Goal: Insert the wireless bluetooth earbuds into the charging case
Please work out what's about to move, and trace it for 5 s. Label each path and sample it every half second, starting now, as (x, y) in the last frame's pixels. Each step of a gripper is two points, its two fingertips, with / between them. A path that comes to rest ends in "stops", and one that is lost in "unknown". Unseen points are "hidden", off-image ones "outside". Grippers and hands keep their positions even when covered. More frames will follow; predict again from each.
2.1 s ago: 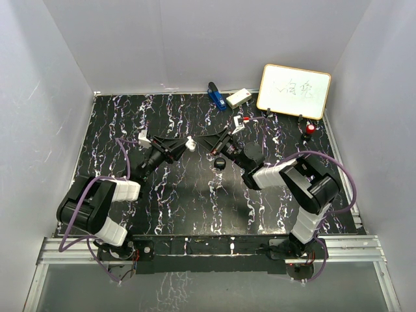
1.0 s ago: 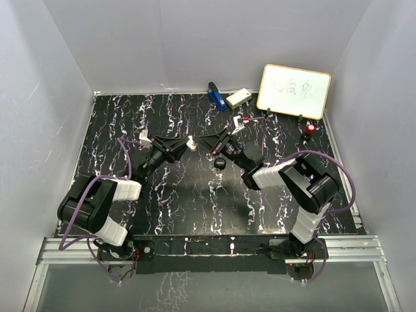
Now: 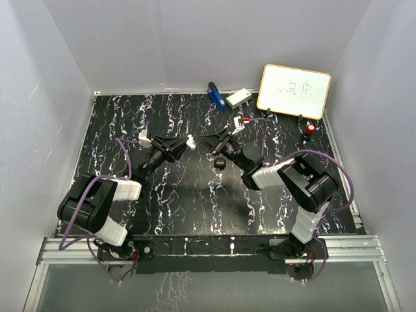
robot's right gripper: (195, 136)/(195, 137) (195, 136)/(196, 136) (196, 136)/(196, 136) (196, 136)/(196, 137) (196, 136)/(197, 137) (196, 136)/(197, 137) (196, 137)/(197, 138) (197, 139)/(198, 141) (197, 140)/(199, 142) (202, 136)/(206, 138) (199, 135)/(206, 137)

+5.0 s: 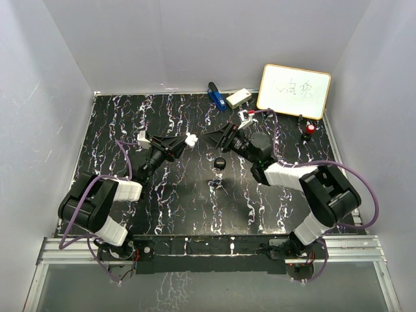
robot's right gripper: (199, 135)/(207, 137) (196, 135)/(202, 139) (196, 133)/(202, 138) (196, 135)/(203, 140) (196, 135)/(202, 139) (196, 135)/(202, 140) (197, 137)/(203, 142) (198, 137)/(204, 141) (197, 148)/(211, 145) (193, 154)/(210, 146) (192, 150)/(209, 142)

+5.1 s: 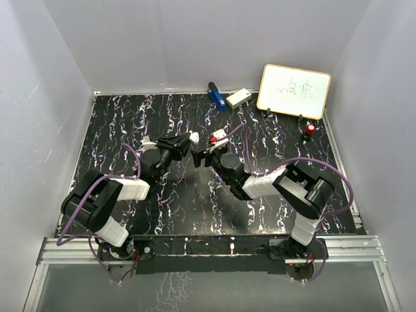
robot's right gripper: (192, 149)/(209, 141) (192, 146)/(209, 139) (209, 147)/(226, 143) (210, 144)/(216, 148) (205, 136)/(205, 144) (203, 134)/(202, 144) (203, 132)/(201, 143) (203, 129)/(200, 140) (201, 129)/(198, 139) stops

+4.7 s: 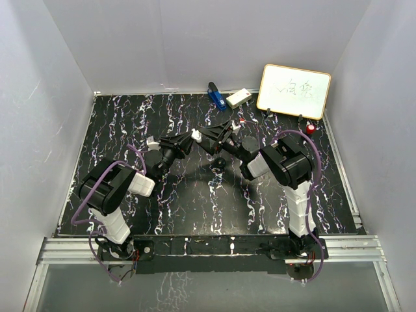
white charging case: (196, 136) (196, 136) (195, 137) (193, 137) (175, 130) (178, 129) (197, 133) (202, 136) (202, 135) (197, 137) (192, 140)
robot's left gripper: (194, 135)/(193, 132) (194, 136)/(192, 133) (192, 136)/(191, 133) (191, 138)/(189, 135) (171, 131)/(169, 128) (173, 129)/(174, 126) (195, 132)/(196, 130) (199, 135)/(201, 133) (197, 135)/(203, 126) (189, 140)/(195, 130) (186, 136)/(193, 127)
robot's right gripper: (199, 129)/(197, 140) (199, 129)/(196, 139) (199, 129)/(196, 138) (202, 126)/(199, 135) (213, 120)/(215, 127) (212, 121)/(227, 121) (224, 134)/(241, 133) (222, 155)/(239, 151) (218, 170)/(236, 163) (215, 167)/(231, 159) (215, 165)/(228, 159)

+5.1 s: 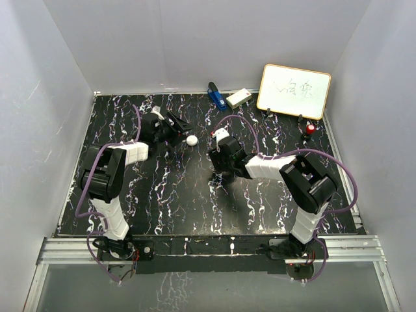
black charging case: hidden hidden (212, 159) (205, 157) (204, 156) (204, 156) (204, 155) (203, 155) (196, 154) (192, 153) (190, 154)
robot's left gripper: (186, 136)/(193, 127) (187, 144)/(193, 135) (195, 153)/(198, 146) (199, 151)/(201, 146) (201, 153)/(203, 149) (203, 154)/(205, 150) (203, 153)/(205, 151) (203, 154)/(204, 152) (193, 151)/(194, 150) (188, 150)/(189, 149) (186, 151)/(188, 150)
robot's right gripper: (216, 165)/(227, 160) (218, 168)/(227, 163) (208, 162)/(216, 156) (202, 159)/(210, 154) (201, 159)/(209, 154) (201, 158)/(209, 153) (201, 158)/(209, 153) (200, 160)/(212, 153) (204, 146)/(221, 138) (203, 154)/(220, 148) (197, 152)/(215, 146)

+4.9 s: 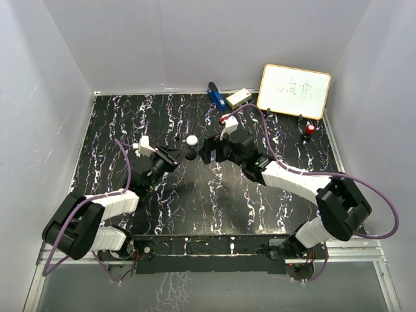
black charging case: (190, 154) (189, 155) (182, 154) (171, 154) (162, 156) (159, 160) (157, 163) (156, 164) (156, 165) (157, 166) (161, 166)
robot's left gripper: (186, 151)/(188, 150) (186, 151)/(187, 150) (172, 146)/(174, 144) (161, 153)/(161, 150) (157, 152)/(157, 150) (152, 158)/(152, 156) (153, 162)/(152, 159) (151, 162)/(150, 160) (151, 163)/(150, 161) (153, 164)/(152, 161) (157, 164)/(156, 161)
robot's right gripper: (198, 152)/(216, 146) (191, 160)/(209, 154) (194, 159)/(211, 153) (196, 158)/(216, 151) (183, 147)/(198, 142) (171, 152)/(184, 147) (166, 151)/(177, 146) (165, 151)/(172, 148) (166, 150)/(170, 148) (171, 151)/(174, 150) (192, 164)/(194, 162)

